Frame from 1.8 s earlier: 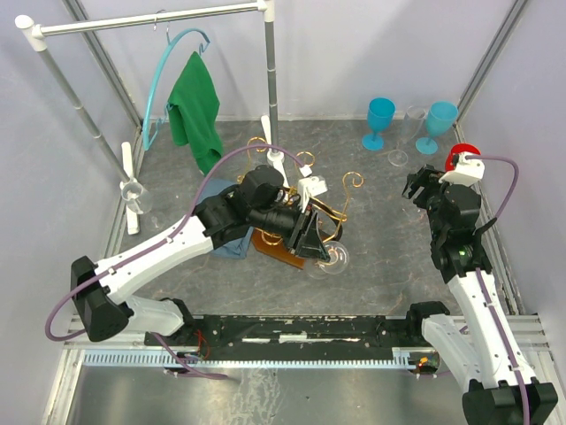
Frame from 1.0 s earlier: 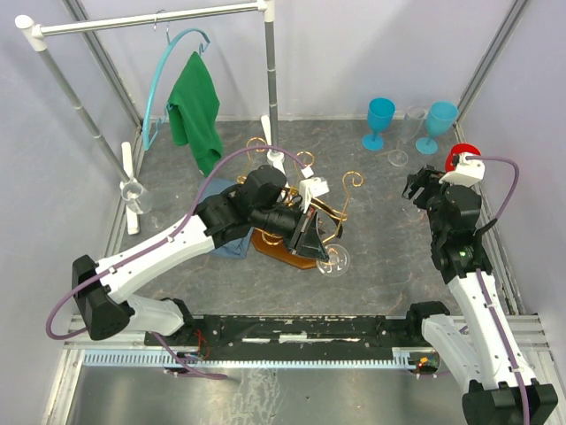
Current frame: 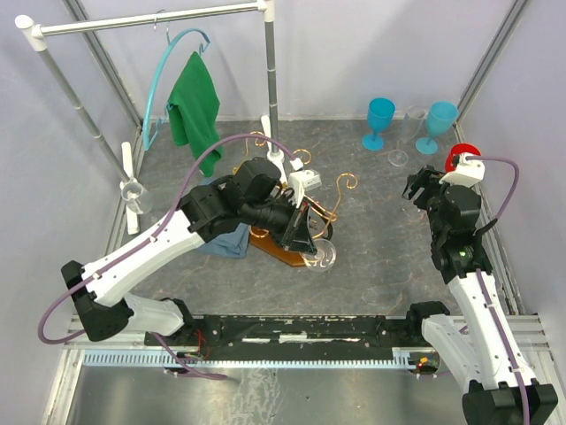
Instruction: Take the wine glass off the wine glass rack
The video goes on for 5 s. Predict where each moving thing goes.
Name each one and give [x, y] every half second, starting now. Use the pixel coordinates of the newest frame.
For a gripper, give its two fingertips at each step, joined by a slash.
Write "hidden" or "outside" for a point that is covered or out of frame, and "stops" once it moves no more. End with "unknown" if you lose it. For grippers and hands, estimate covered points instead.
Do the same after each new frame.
clear wine glass: [317, 242] [313, 241] [304, 243] [290, 246] [280, 249] [292, 251] [302, 255] [294, 253] [299, 247] [312, 255] [307, 235]
gold wire rack with wooden base: [287, 209] [285, 209] [281, 207] [277, 201] [274, 196] [274, 203] [274, 209] stops
folded blue cloth: [223, 218] [222, 218] [219, 216] [215, 214] stops
robot's left gripper: [315, 250]/[315, 250] [310, 254]/[310, 255] [295, 249]/[296, 250] [283, 247]/[284, 248] [275, 245]/[275, 245] [285, 247]/[285, 247] [302, 254]/[303, 254] [287, 249]/[287, 249] [292, 240]/[293, 240] [313, 255]/[314, 255] [291, 259]/[291, 259]
robot's right gripper: [411, 176]/[436, 183] [410, 176]/[436, 183] [410, 178]/[435, 185] [410, 178]/[435, 185] [409, 179]/[434, 186] [409, 180]/[434, 187] [409, 180]/[434, 187] [409, 181]/[434, 188] [409, 182]/[434, 188] [397, 186]/[421, 191] [402, 179]/[431, 187]

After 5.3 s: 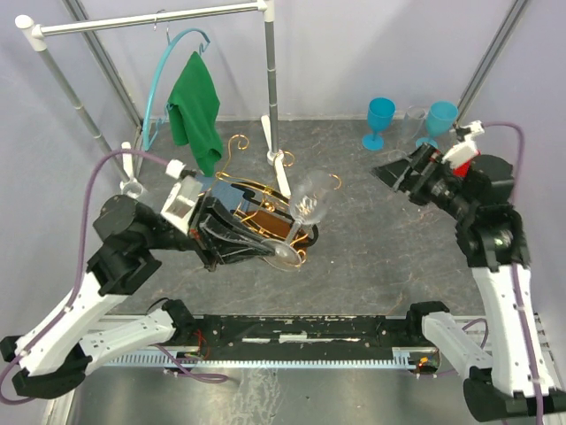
clear wine glass: [302, 218] [305, 197] [299, 197] [290, 188] [292, 186] [292, 183] [304, 174] [346, 158] [381, 168] [403, 177] [403, 184]
robot's left gripper: [277, 247]/[277, 248] [297, 228]/[297, 228] [289, 226]/[290, 227] [285, 221]/[285, 222] [288, 218]/[288, 219] [288, 217]/[288, 218] [266, 195]/[275, 242] [236, 195]/[251, 243] [232, 199]/[247, 245] [237, 198]/[252, 243] [240, 200]/[254, 243]
robot's right gripper: [372, 168]/[391, 179] [341, 145]/[336, 169] [322, 140]/[318, 164] [308, 143]/[306, 167] [290, 148]/[290, 170] [284, 151]/[283, 170] [286, 145]/[283, 164] [364, 113]/[365, 131] [398, 134]/[417, 143] [399, 153]/[424, 157] [402, 155]/[425, 161]

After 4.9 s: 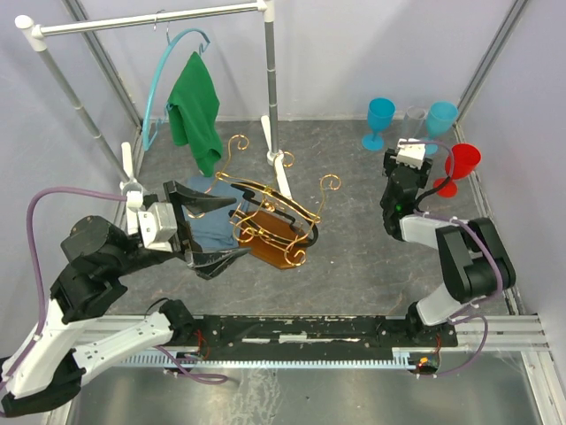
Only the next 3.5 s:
robot's left gripper: [239, 199]/[254, 243] [240, 196]/[255, 240] [240, 195]/[256, 238] [235, 195]/[251, 239] [234, 195]/[251, 238] [235, 196]/[252, 238] [231, 173]/[261, 196] [174, 152]/[208, 146]
robot's right gripper: [401, 156]/[424, 161] [404, 155]/[426, 162] [404, 157]/[426, 165] [400, 159]/[426, 168] [400, 164]/[427, 173] [408, 160]/[439, 170] [409, 141]/[446, 146] [367, 134]/[399, 132]

